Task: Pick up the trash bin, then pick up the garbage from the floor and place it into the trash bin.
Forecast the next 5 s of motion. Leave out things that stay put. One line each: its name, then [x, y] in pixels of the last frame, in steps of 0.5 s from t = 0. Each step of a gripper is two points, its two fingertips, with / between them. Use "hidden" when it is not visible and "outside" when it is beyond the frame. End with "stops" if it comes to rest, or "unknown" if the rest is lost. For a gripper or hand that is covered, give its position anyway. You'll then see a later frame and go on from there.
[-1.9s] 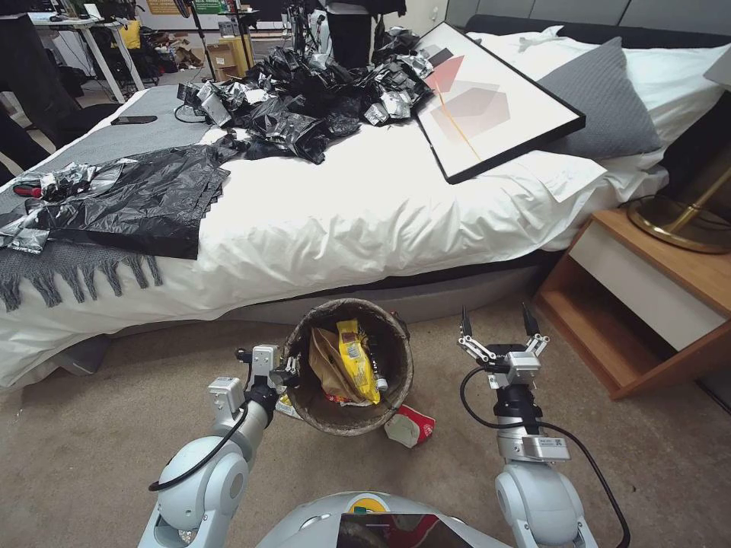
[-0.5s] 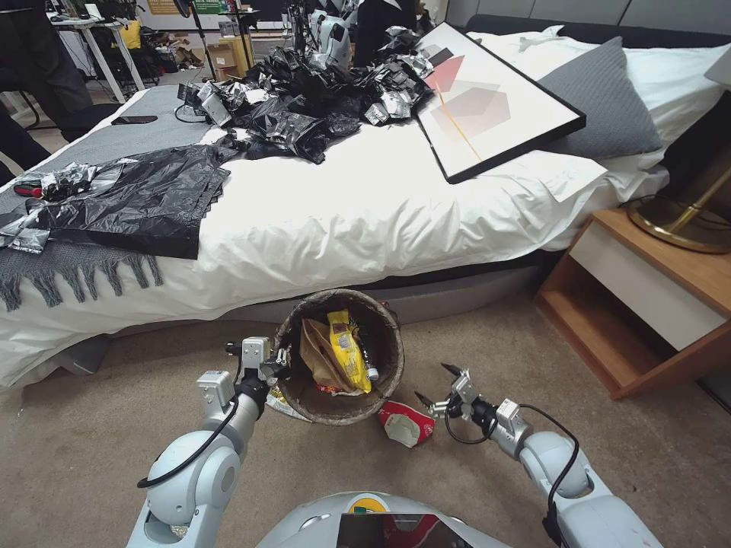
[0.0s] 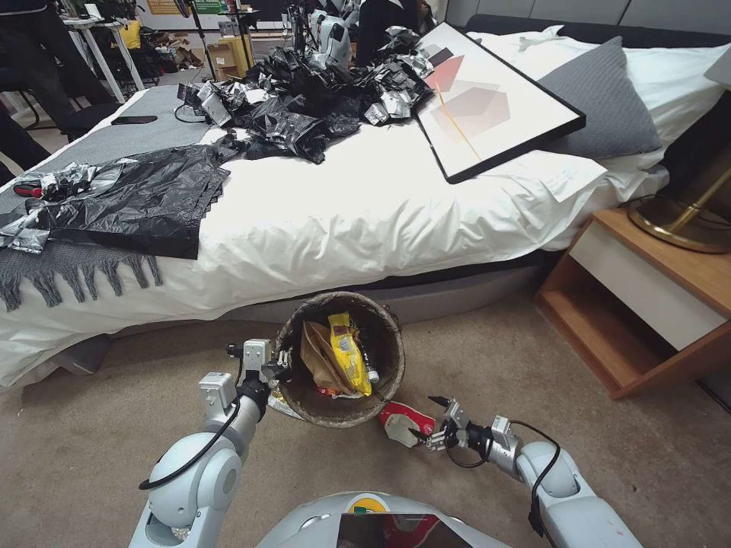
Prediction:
crushed red paper cup: [408, 425] [408, 425] [407, 424] [405, 423] [404, 422] [408, 417] [412, 409] [422, 369] [419, 305] [396, 305] [369, 322]
robot's right gripper: [429, 399]/[411, 430] [420, 403]/[403, 433] [417, 401]/[399, 429] [414, 404]/[396, 431] [408, 413]/[397, 429] [409, 417]/[405, 423] [411, 413]/[410, 414] [424, 369]/[423, 370] [423, 304]/[422, 304] [380, 294]/[379, 295] [357, 322]/[356, 324]

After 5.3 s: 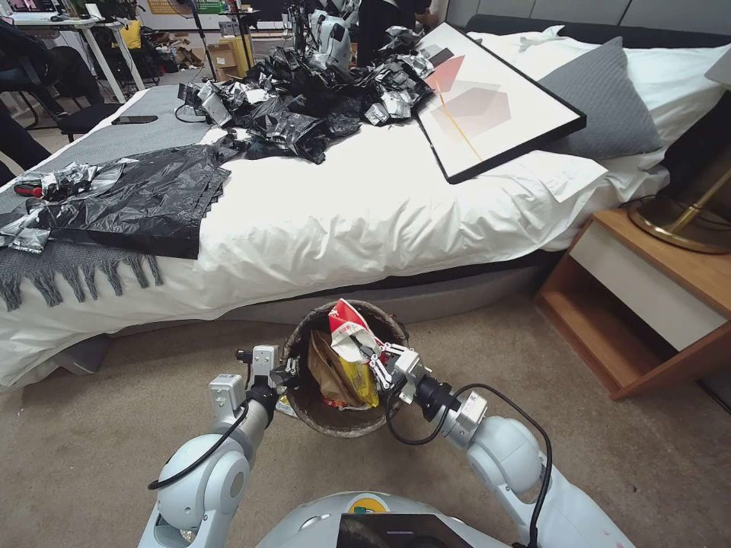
crushed red paper cup: [353, 332] [354, 348] [356, 368] [359, 366] [358, 366] [358, 366] [351, 361] [349, 361] [351, 359] [354, 357] [356, 356]
robot's right gripper: [355, 336]/[354, 337] [354, 353]/[352, 356] [365, 349]/[346, 372] [377, 344]/[345, 378] [399, 307]/[359, 339] [414, 295]/[371, 326] [435, 280]/[387, 310] [530, 299]/[471, 304] [525, 309]/[468, 315] stops

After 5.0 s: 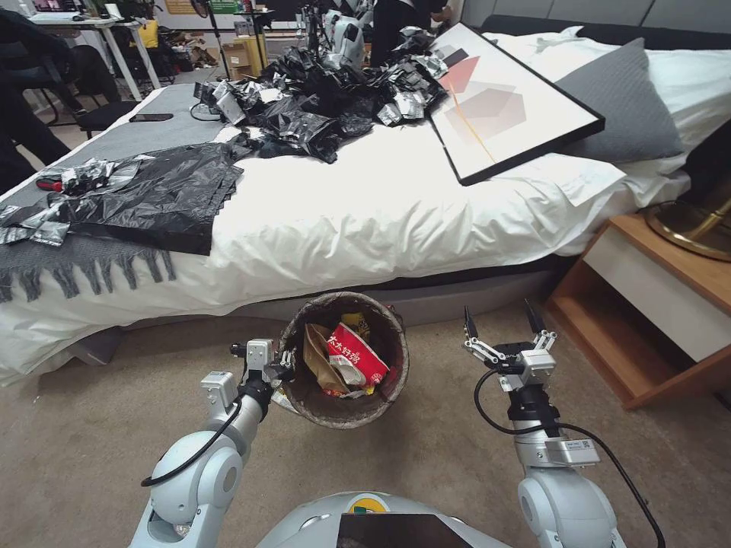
round brown trash bin: [344, 360] [344, 360] [344, 359] [344, 358] [342, 355] [340, 353] [335, 348] [330, 343] [327, 342] [329, 345] [331, 346]
crushed red paper cup: [356, 356] [356, 355] [356, 355] [355, 353] [354, 349] [353, 348] [348, 343] [343, 339] stops
gold and silver snack wrapper: [302, 405] hidden [371, 397] [407, 402] [415, 403] stops
robot's left gripper: [300, 336]/[300, 336] [300, 336]/[300, 336] [300, 335]/[300, 335] [300, 335]/[300, 335] [298, 331]/[298, 331] [297, 329]/[297, 329] [297, 328]/[297, 328] [286, 321]/[287, 321] [282, 318]/[282, 318] [284, 322]/[285, 322] [287, 323]/[287, 323]
robot's right gripper: [526, 304]/[469, 309] [524, 302]/[468, 308] [518, 304]/[463, 310] [520, 302]/[465, 309] [518, 301]/[463, 308] [516, 300]/[461, 307] [512, 299]/[458, 308] [476, 312]/[431, 322] [440, 354]/[406, 363] [431, 379]/[400, 384] [426, 385]/[395, 392]

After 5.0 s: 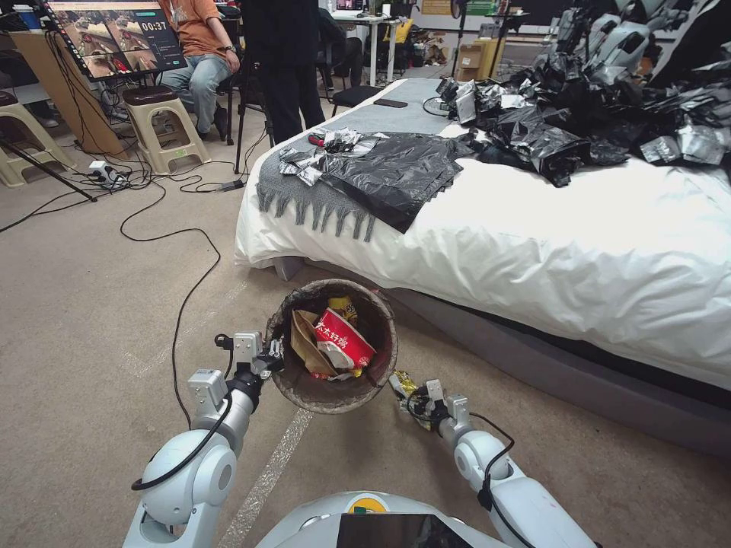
round brown trash bin: [331, 346] [331, 346] [331, 345] [330, 344] [331, 345] [331, 345] [330, 346] [331, 347] [337, 353] [341, 357] [344, 359]
crushed red paper cup: [343, 340] [343, 340] [342, 339] [342, 338] [343, 339] [343, 340] [343, 340] [344, 342] [348, 348] [351, 355] [353, 360]
gold and silver snack wrapper: [415, 403] [415, 403] [413, 402] [413, 400] [419, 396] [426, 365] [432, 333] [435, 297] [402, 285] [366, 303] [350, 322]
robot's left gripper: [287, 323]/[287, 323] [286, 323]/[287, 323] [285, 323]/[285, 323] [285, 322]/[285, 322] [286, 322]/[286, 322] [285, 322]/[285, 322] [286, 323]/[286, 323] [286, 324]/[286, 324] [294, 330]/[294, 330] [296, 334]/[297, 334] [299, 336]/[299, 336]
robot's right gripper: [426, 385]/[395, 392] [422, 383]/[392, 391] [422, 389]/[392, 397] [416, 394]/[400, 399] [410, 397]/[410, 397] [412, 388]/[412, 388] [421, 347]/[421, 347] [423, 298]/[423, 298] [387, 283]/[387, 283] [339, 319]/[338, 319] [335, 330]/[335, 330]

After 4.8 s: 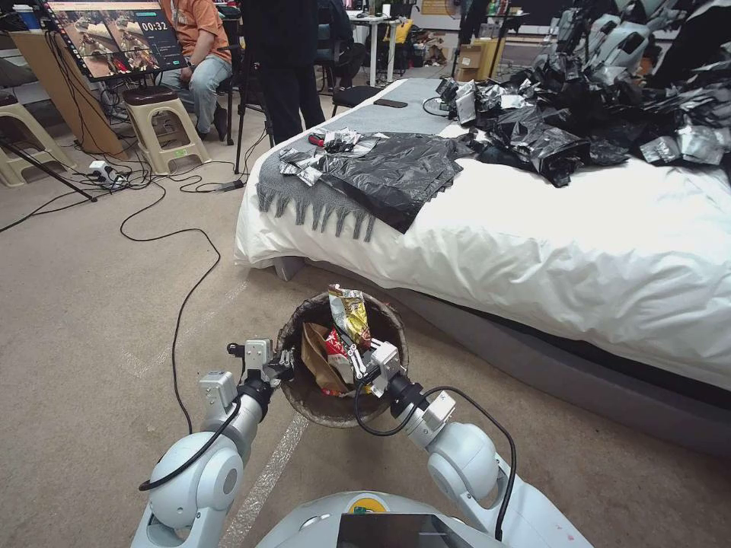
gold and silver snack wrapper: [352, 317] [346, 328] [348, 332] [350, 336] [352, 339] [351, 338] stops
robot's right gripper: [336, 327]/[335, 327] [338, 328]/[331, 334] [348, 328]/[321, 350] [358, 323]/[320, 355] [379, 291]/[336, 323] [499, 276]/[441, 283] [509, 308]/[452, 310] [505, 308]/[450, 310] [510, 303]/[454, 305] stops

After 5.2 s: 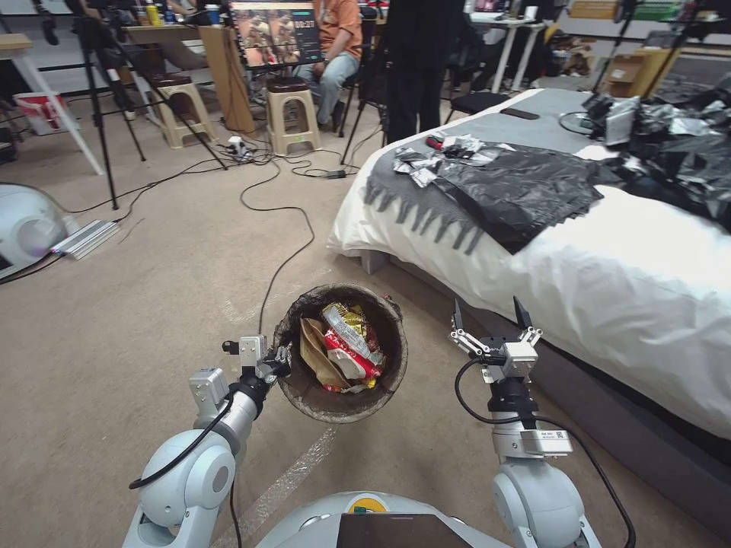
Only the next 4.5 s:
round brown trash bin: [340, 354] [340, 353] [340, 353] [340, 352] [340, 352] [337, 356] [332, 362] [328, 368] [326, 374] [323, 380]
crushed red paper cup: [351, 355] [351, 354] [351, 354] [351, 354] [352, 353] [348, 361] [343, 370] [339, 379] [338, 386] [336, 392]
gold and silver snack wrapper: [352, 332] [352, 331] [352, 331] [352, 331] [353, 331] [349, 337] [344, 345] [340, 352] [338, 359] [336, 366]
robot's left gripper: [296, 332]/[296, 332] [295, 331]/[295, 331] [295, 330]/[295, 330] [295, 330]/[295, 330] [296, 330]/[296, 330] [295, 328]/[295, 328] [298, 328]/[298, 328] [301, 343]/[301, 343] [285, 361]/[285, 361] [285, 373]/[285, 373]

